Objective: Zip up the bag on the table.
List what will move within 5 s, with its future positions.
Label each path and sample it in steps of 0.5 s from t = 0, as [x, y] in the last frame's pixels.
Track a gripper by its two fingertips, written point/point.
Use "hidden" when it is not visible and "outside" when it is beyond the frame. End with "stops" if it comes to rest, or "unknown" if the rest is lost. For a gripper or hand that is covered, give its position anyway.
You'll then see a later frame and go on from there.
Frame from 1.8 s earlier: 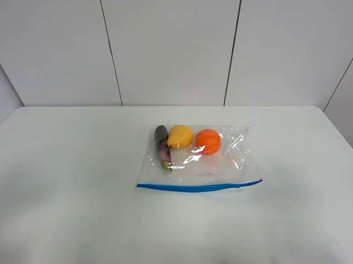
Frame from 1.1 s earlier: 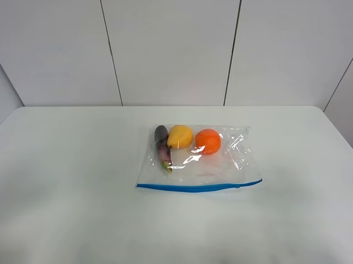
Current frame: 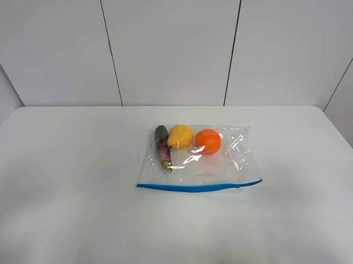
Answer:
right gripper: outside outside outside [333, 111]/[352, 122] [312, 120]/[342, 131] [287, 136]/[322, 149] [270, 153]/[300, 168] [255, 167]/[280, 185] [246, 173]/[268, 190] [252, 177]/[263, 186] [252, 178]/[263, 185]

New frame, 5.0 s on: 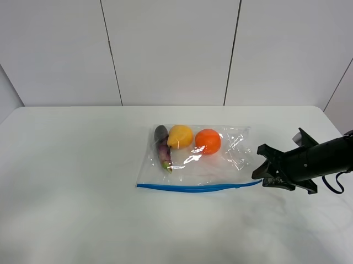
clear zip bag with blue zipper holding produce: [199, 158] [198, 158] [197, 158] [196, 158] [196, 158] [197, 154] [197, 150] [197, 147] stops
right gripper: [252, 178]/[263, 185] [247, 177]/[258, 184] [244, 177]/[253, 183] [247, 179]/[250, 182] [245, 180]/[249, 183] [248, 167]/[252, 170] [249, 158]/[252, 161] [250, 149]/[253, 151] [248, 143]/[251, 145] [246, 140]/[250, 143] [246, 140]/[250, 143]

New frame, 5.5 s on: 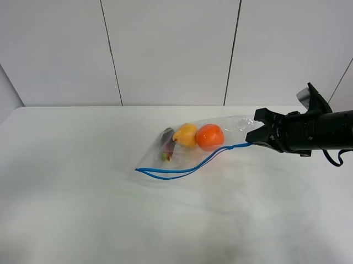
left gripper: outside outside [23, 96]/[3, 88] [50, 105]/[22, 94] [93, 119]/[56, 104] [136, 138]/[100, 116] [173, 156]/[139, 128] [196, 163]/[166, 139] [221, 155]/[194, 137] [240, 156]/[215, 139] [246, 156]/[222, 140]

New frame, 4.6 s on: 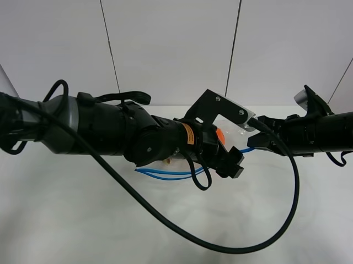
left gripper: [243, 156]/[218, 140] [247, 156]/[223, 140] [247, 159]/[224, 143] [247, 162]/[225, 146] [245, 160]/[228, 149] [241, 155]/[232, 150] [239, 153]/[234, 150] [237, 151]/[235, 150] [237, 152]/[235, 150] [236, 152]/[234, 150] [234, 152]/[231, 150]

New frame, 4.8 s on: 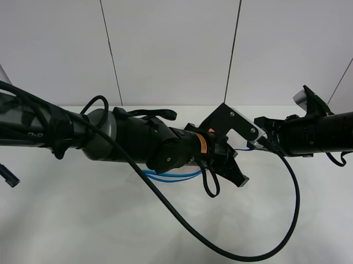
clear zip bag with blue zipper holding produce: [197, 147] [197, 147] [196, 147] [196, 147] [196, 145] [196, 142] [197, 139] [198, 137] [199, 136] stops
left gripper: [236, 152]/[233, 150] [232, 152]/[229, 150] [228, 152]/[225, 150] [222, 150]/[220, 148] [213, 147]/[211, 144] [201, 143]/[199, 141] [190, 140]/[188, 138] [180, 137]/[178, 134] [171, 134]/[170, 132] [162, 133]/[161, 130] [158, 132]/[156, 130]

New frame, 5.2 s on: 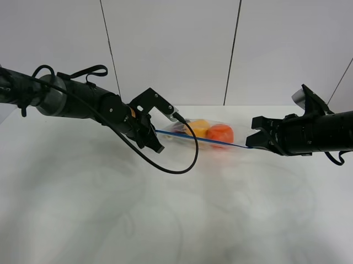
left gripper: [156, 132]/[154, 130] [150, 131]/[148, 129] [145, 131]/[144, 129] [145, 131]/[143, 129] [143, 131]/[142, 129] [142, 135]/[142, 130] [137, 140]/[128, 139] [123, 138]/[111, 144] [97, 117]/[86, 126] [64, 86]/[55, 98] [29, 51]/[24, 67]

